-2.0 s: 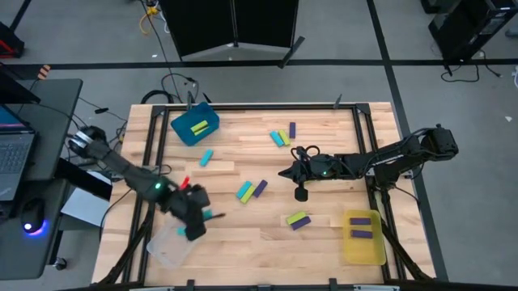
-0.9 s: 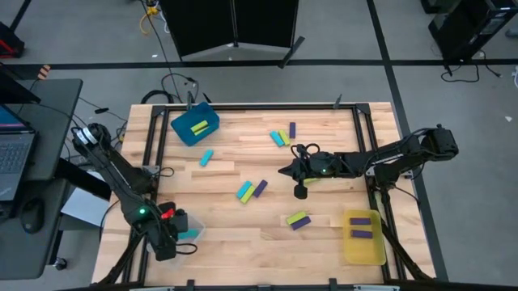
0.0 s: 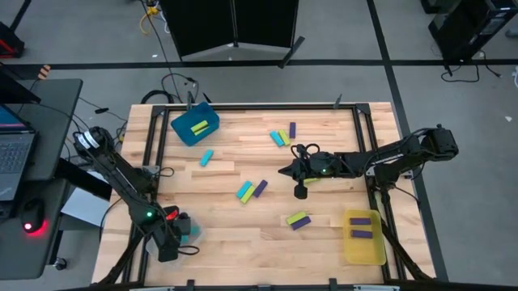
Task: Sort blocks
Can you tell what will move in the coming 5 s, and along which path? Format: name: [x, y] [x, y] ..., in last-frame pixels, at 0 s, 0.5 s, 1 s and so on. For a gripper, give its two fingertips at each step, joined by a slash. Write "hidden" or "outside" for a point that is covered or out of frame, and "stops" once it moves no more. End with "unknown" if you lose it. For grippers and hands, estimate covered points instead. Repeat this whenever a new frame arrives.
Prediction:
robot's left gripper: [178, 238]/[178, 243] [177, 237]/[177, 247] [179, 235]/[179, 244] [199, 216]/[199, 217] [227, 197]/[227, 197] [235, 171]/[235, 171] [235, 166]/[235, 166] stops
robot's right gripper: [279, 172]/[279, 171] [279, 172]/[279, 171] [279, 172]/[279, 171] [279, 170]/[279, 169] [287, 150]/[288, 148] [294, 133]/[301, 129] [289, 130]/[298, 126] [290, 132]/[299, 129] [291, 134]/[297, 131] [293, 134]/[297, 131] [314, 170]/[317, 165]

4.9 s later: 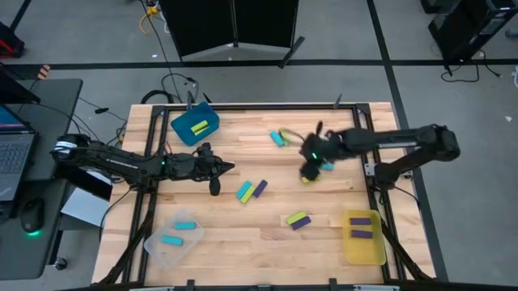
robot's right gripper: [308, 160]/[311, 155] [338, 209]/[340, 203] [366, 236]/[367, 230] [364, 243]/[365, 237] [363, 247]/[362, 241] [361, 246]/[361, 235] [368, 235]/[367, 227] [338, 196]/[338, 194] [329, 178]/[330, 173] [325, 170]/[328, 162] [322, 172]/[324, 163]

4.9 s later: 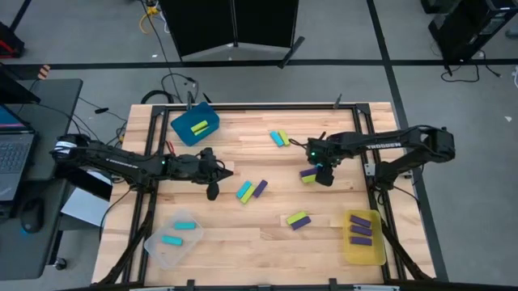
teal block: [324, 166] hidden hidden hidden [275, 181] [276, 185] [277, 187] [277, 186] [277, 184] [275, 176] [272, 169]
robot's left gripper: [233, 173]/[233, 174] [233, 173]/[233, 174] [236, 171]/[236, 171] [246, 172]/[245, 175] [266, 179]/[262, 187] [279, 188]/[272, 195] [280, 189]/[273, 196] [280, 190]/[275, 195] [281, 189]/[276, 193] [281, 178]/[277, 183] [276, 164]/[273, 170]
robot's right gripper: [321, 171]/[323, 162] [324, 170]/[325, 163] [309, 160]/[309, 157] [271, 167]/[271, 163] [273, 184]/[271, 180] [275, 190]/[273, 185] [275, 191]/[273, 186] [275, 190]/[273, 185] [276, 187]/[272, 175] [288, 166]/[288, 153] [289, 164]/[290, 152]

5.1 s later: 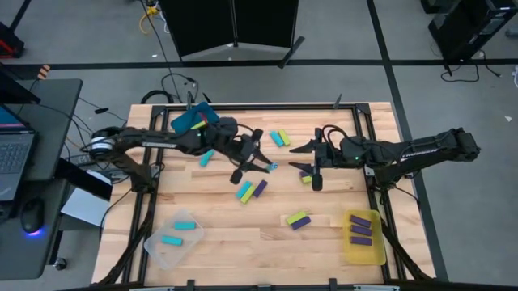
teal block: [272, 167] [245, 189] [219, 206] [197, 219] [177, 231] stops
robot's left gripper: [271, 166]/[269, 172] [243, 187]/[241, 193] [214, 203]/[213, 209] [187, 215]/[186, 221] [170, 231]/[170, 237] [169, 233]/[168, 238] [172, 231]/[172, 239] [175, 229]/[175, 234] [194, 210]/[194, 210] [213, 207]/[213, 207] [220, 200]/[220, 200]
robot's right gripper: [289, 164]/[290, 152] [287, 167]/[288, 156] [277, 172]/[277, 166] [274, 170]/[275, 169] [274, 168]/[274, 167] [274, 166]/[274, 165] [274, 168]/[274, 167] [274, 168]/[274, 167] [275, 175]/[275, 173] [283, 184]/[283, 182] [291, 199]/[291, 193]

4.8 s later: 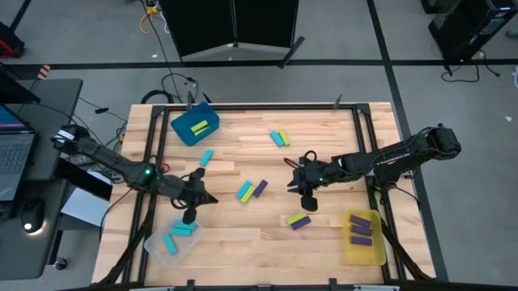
robot's left gripper: [218, 202]/[218, 202] [222, 199]/[222, 199] [226, 198]/[226, 198] [225, 200]/[225, 200] [225, 200]/[225, 200] [225, 200]/[225, 200] [226, 198]/[226, 198] [229, 188]/[229, 188] [232, 181]/[232, 181] stops
robot's right gripper: [288, 192]/[288, 187] [289, 202]/[288, 193] [273, 194]/[272, 186] [268, 192]/[264, 181] [265, 192]/[260, 181] [266, 193]/[263, 186] [276, 197]/[275, 191] [315, 223]/[314, 216] [350, 243]/[351, 237] [369, 249]/[370, 243] [367, 253]/[368, 247]

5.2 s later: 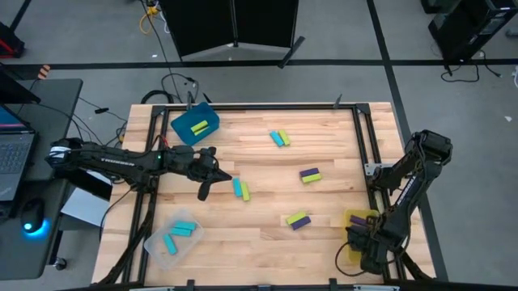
teal block: hidden hidden hidden hidden [206, 158] [206, 158] hidden [226, 188] [207, 220] [191, 240] [183, 241]
robot's left gripper: [232, 178]/[232, 178] [232, 178]/[232, 178] [231, 170]/[231, 170] [225, 167]/[225, 168] [206, 156]/[211, 161] [202, 157]/[209, 163] [204, 159]/[209, 163] [218, 171]/[220, 176] [206, 218]/[205, 224] [187, 243]/[187, 249] [174, 243]/[176, 248]
robot's right gripper: [368, 254]/[369, 247] [369, 253]/[370, 242] [363, 212]/[363, 211] [312, 180]/[312, 179] [297, 174]/[297, 172] [293, 172]/[293, 171] [291, 170]/[291, 169] [291, 168]/[291, 167] [290, 170]/[290, 169] [287, 168]/[287, 168] [285, 168]/[285, 167]

